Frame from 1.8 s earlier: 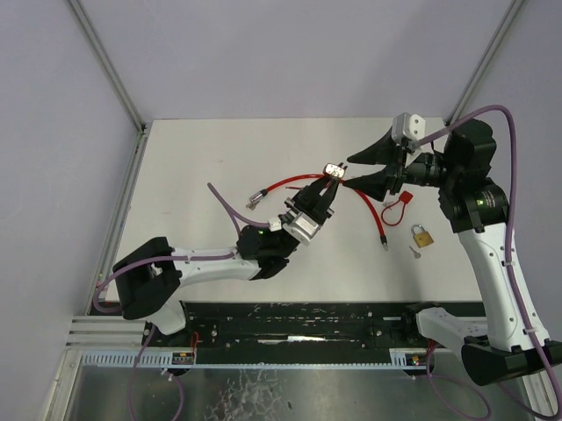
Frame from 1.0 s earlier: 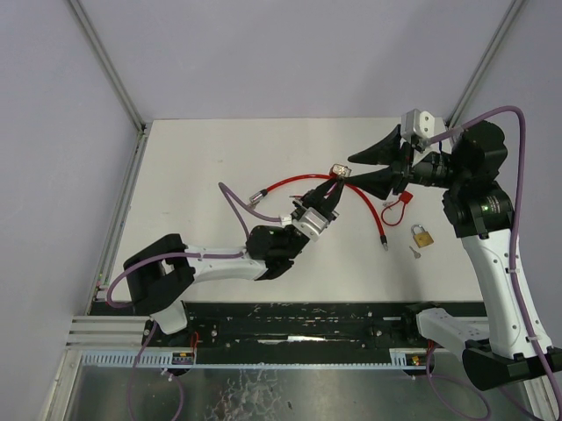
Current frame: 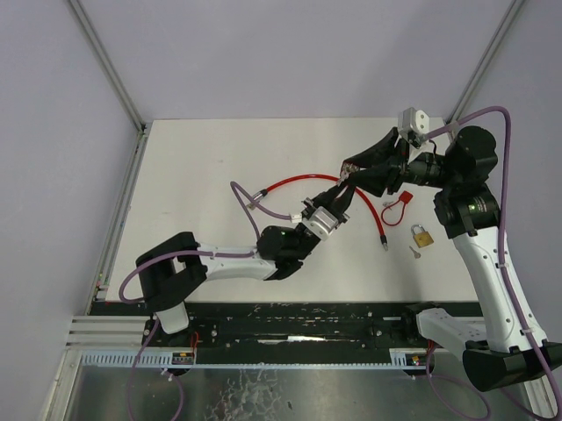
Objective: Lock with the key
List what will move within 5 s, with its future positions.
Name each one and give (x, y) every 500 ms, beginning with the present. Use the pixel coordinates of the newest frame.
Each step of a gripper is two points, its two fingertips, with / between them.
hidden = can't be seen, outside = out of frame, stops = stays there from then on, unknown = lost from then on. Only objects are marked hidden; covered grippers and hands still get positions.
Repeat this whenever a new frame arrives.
red cable padlock: (349, 171) (349, 171) (350, 173) (367, 180) (372, 183) (372, 183) (372, 183) (372, 183) (372, 185) (371, 186) (365, 190)
small silver key: (354, 167) (354, 167) (353, 167) (372, 164) (378, 167) (378, 168) (378, 168) (378, 168) (377, 169) (376, 170) (367, 173)
robot's left gripper: (361, 172)/(362, 173) (361, 172)/(362, 173) (356, 169)/(369, 179) (333, 192)/(353, 211) (325, 237)/(338, 246) (325, 239)/(330, 231) (334, 226)/(336, 217) (332, 224)/(334, 217) (336, 220)/(337, 218) (341, 211)/(341, 211) (355, 205)/(355, 206)
robot's right gripper: (341, 175)/(343, 162) (340, 176)/(342, 165) (343, 174)/(344, 167) (366, 165)/(369, 160) (371, 172)/(373, 169) (373, 170)/(376, 167) (373, 170)/(375, 168) (372, 170)/(375, 168) (372, 171)/(375, 169) (370, 174)/(372, 171) (368, 174)/(370, 171)

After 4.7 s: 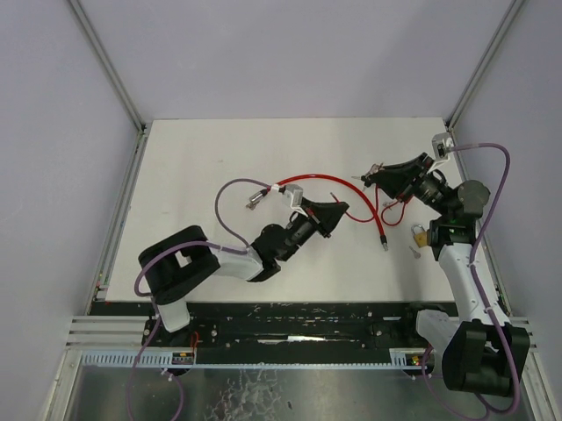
red cable padlock: (371, 184) (360, 195) (350, 206) (346, 212) (343, 215) (343, 215) (343, 215) (343, 215) (342, 215) (343, 213) (348, 209)
small silver key: (376, 168) (360, 178) (345, 188) (338, 195) (335, 200) (335, 200) (335, 200) (335, 200) (334, 201) (336, 200) (341, 197)
robot's left gripper: (347, 204)/(348, 205) (350, 211)/(350, 212) (344, 224)/(344, 224) (345, 227)/(345, 228) (342, 224)/(343, 224) (342, 224)/(342, 225) (342, 225)/(343, 226) (341, 223)/(341, 224) (341, 224)/(341, 225) (337, 221)/(337, 222) (336, 217)/(336, 218)
robot's right gripper: (369, 171)/(372, 169) (359, 179)/(360, 177) (342, 193)/(343, 190) (334, 199)/(335, 196) (332, 203)/(333, 200) (332, 203)/(333, 200) (332, 203)/(333, 200) (332, 203)/(333, 200) (330, 205)/(331, 201) (328, 206)/(329, 203) (326, 205)/(326, 201)

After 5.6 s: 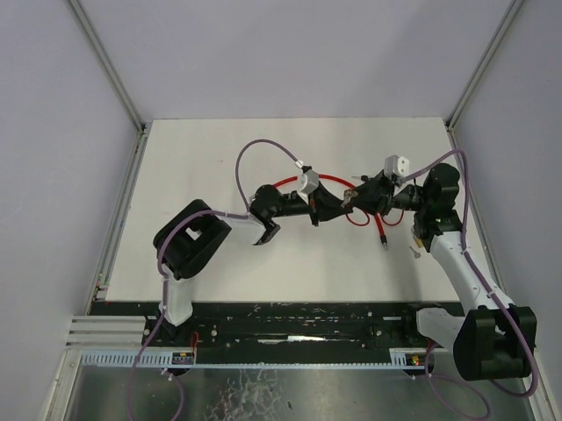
red cable padlock: (354, 203) (350, 207) (345, 212) (349, 205) (355, 197) (355, 200) (356, 203) (357, 204) (357, 206) (355, 215) (352, 224)
small silver key: (349, 194) (346, 201) (343, 208) (349, 201) (359, 192) (361, 194) (362, 196) (363, 198) (363, 202) (363, 213) (362, 221)
robot's left gripper: (353, 206)/(353, 207) (345, 225)/(345, 226) (347, 214)/(347, 215) (345, 207)/(346, 209) (349, 201)/(350, 202) (350, 209)/(350, 210) (349, 208)/(350, 209) (349, 207)/(349, 209) (348, 208)/(348, 209) (348, 218)/(348, 219) (346, 225)/(346, 227)
robot's right gripper: (344, 199)/(345, 193) (341, 220)/(341, 215) (348, 229)/(351, 208) (363, 220)/(370, 195) (366, 198)/(375, 187) (364, 190)/(370, 185) (363, 193)/(367, 189) (360, 196)/(364, 192) (361, 198)/(361, 198) (362, 211)/(362, 211) (361, 220)/(361, 220)

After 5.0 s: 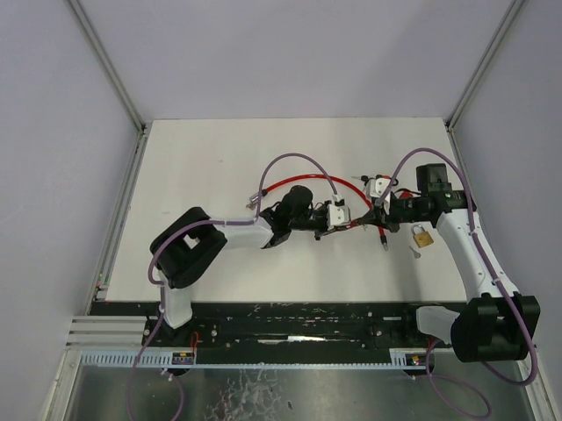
small silver key: (362, 222) (364, 228) (364, 228) (364, 228) (366, 228) (361, 226) (361, 226) (362, 227) (364, 228) (366, 230) (367, 233)
robot's right gripper: (361, 220)/(361, 220) (362, 228)/(362, 228) (363, 228)/(363, 228) (363, 229)/(363, 229) (366, 228)/(366, 228) (369, 222)/(369, 222) (364, 232)/(365, 220) (362, 228)/(362, 223) (361, 228)/(361, 228) (366, 231)/(366, 231) (366, 233)/(366, 233)

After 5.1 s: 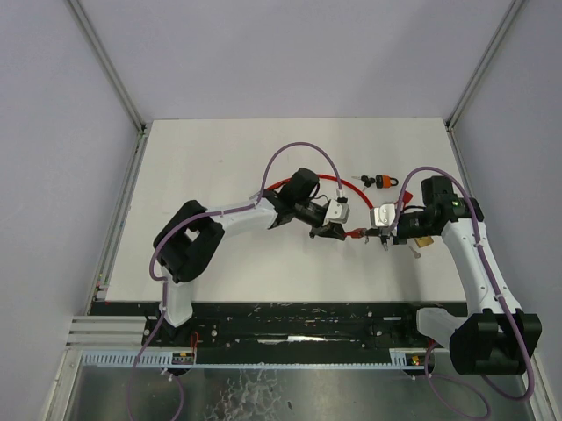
small silver key: (367, 233) (363, 234) (359, 234) (356, 234) (356, 234) (356, 235) (357, 236) (359, 239) (361, 241) (359, 240) (356, 239)
robot's right gripper: (366, 233)/(366, 233) (370, 231)/(370, 231) (373, 225)/(373, 225) (364, 247)/(364, 228) (359, 238)/(358, 230) (357, 238)/(357, 232) (356, 235)/(356, 235) (360, 240)/(360, 240) stops

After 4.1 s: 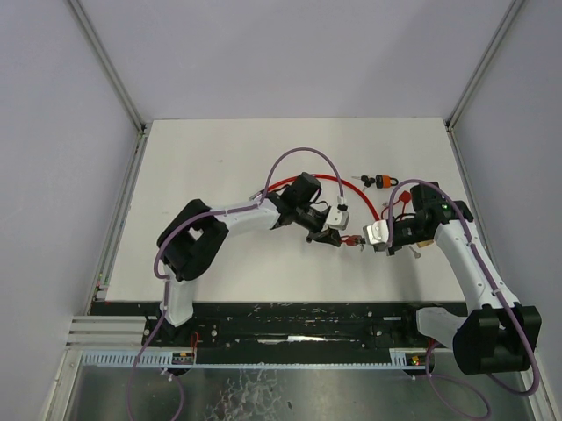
robot's left gripper: (340, 243)/(340, 245) (341, 239)/(340, 241) (338, 237)/(337, 238) (333, 240)/(332, 241) (334, 242)/(334, 243) (335, 243)/(334, 244) (335, 245)/(334, 246) (336, 247)/(335, 248) (328, 250)/(327, 251) (339, 244)/(339, 246) (339, 244)/(339, 246)
robot's right gripper: (361, 241)/(361, 241) (363, 239)/(363, 239) (364, 239)/(364, 239) (365, 239)/(365, 239) (358, 242)/(357, 229) (356, 242)/(355, 234) (354, 244)/(354, 244) (359, 248)/(359, 248) (360, 252)/(358, 223) (349, 258)/(346, 234) (348, 244)/(348, 238)

